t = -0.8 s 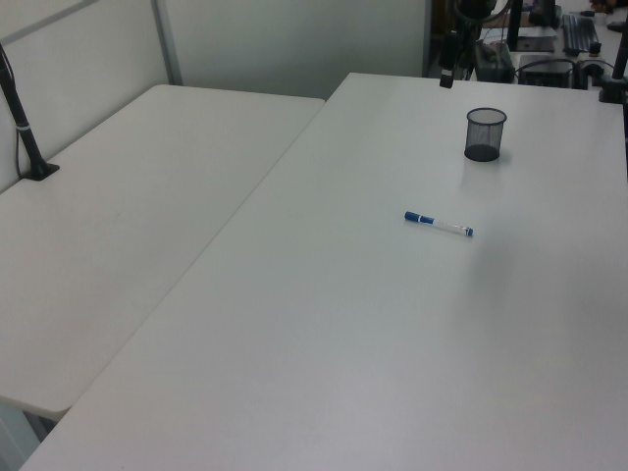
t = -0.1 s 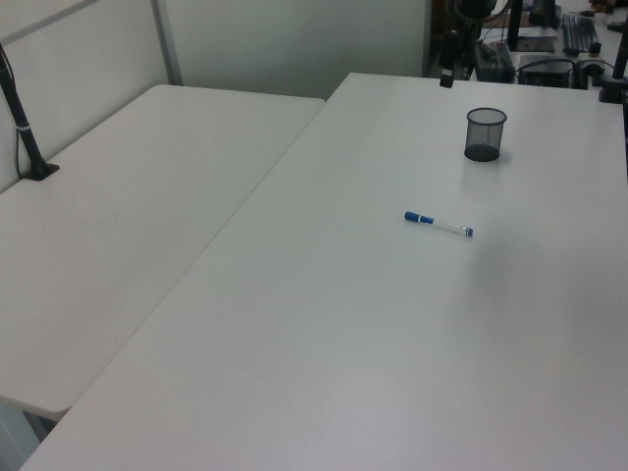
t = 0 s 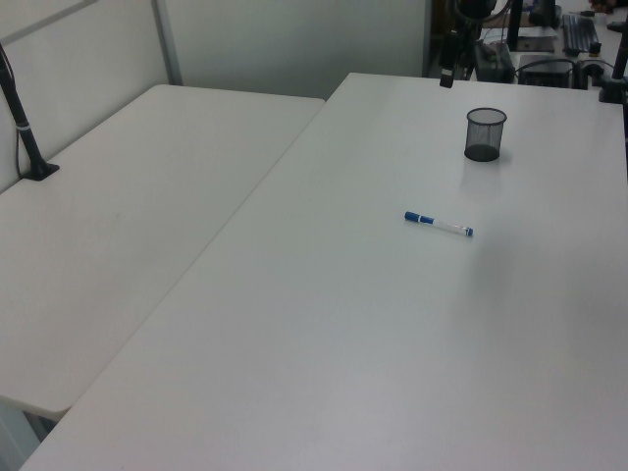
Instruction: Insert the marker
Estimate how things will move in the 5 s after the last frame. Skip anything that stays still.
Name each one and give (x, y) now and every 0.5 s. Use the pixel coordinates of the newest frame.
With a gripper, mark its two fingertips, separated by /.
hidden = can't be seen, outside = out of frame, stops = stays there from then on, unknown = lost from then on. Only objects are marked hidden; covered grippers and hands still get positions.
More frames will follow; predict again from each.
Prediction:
blue and white marker: (439, 224) (439, 224) (439, 224) (439, 224) (438, 223) (436, 215) (440, 142) (458, 85) (469, 87) (471, 103) (474, 113)
gripper: (461, 67)/(445, 86) (463, 73)/(449, 92) (459, 114)/(453, 137) (433, 176)/(422, 199) (426, 209)/(417, 223) (421, 216)/(418, 220) (419, 142)/(415, 146) (445, 65)/(442, 69) (461, 73)/(458, 77) (457, 94)/(454, 98) (462, 95)/(456, 103)

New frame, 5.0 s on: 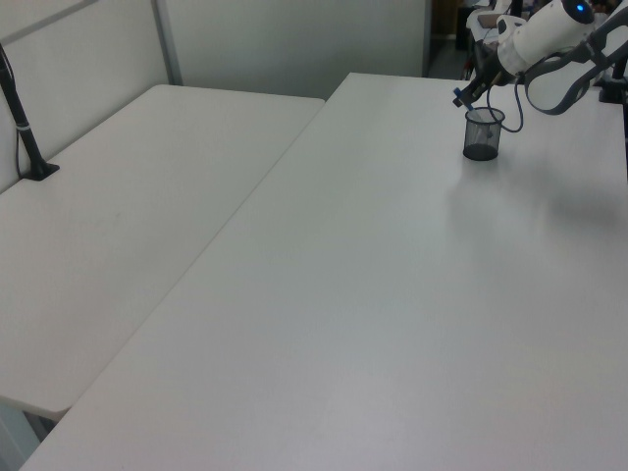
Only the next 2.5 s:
blue and white marker: (474, 113) (478, 126) stops
gripper: (461, 96)/(456, 103) (472, 79)/(452, 96) (465, 53)/(441, 68) (465, 52)/(441, 65) (468, 69)/(447, 85) (460, 74)/(445, 92)

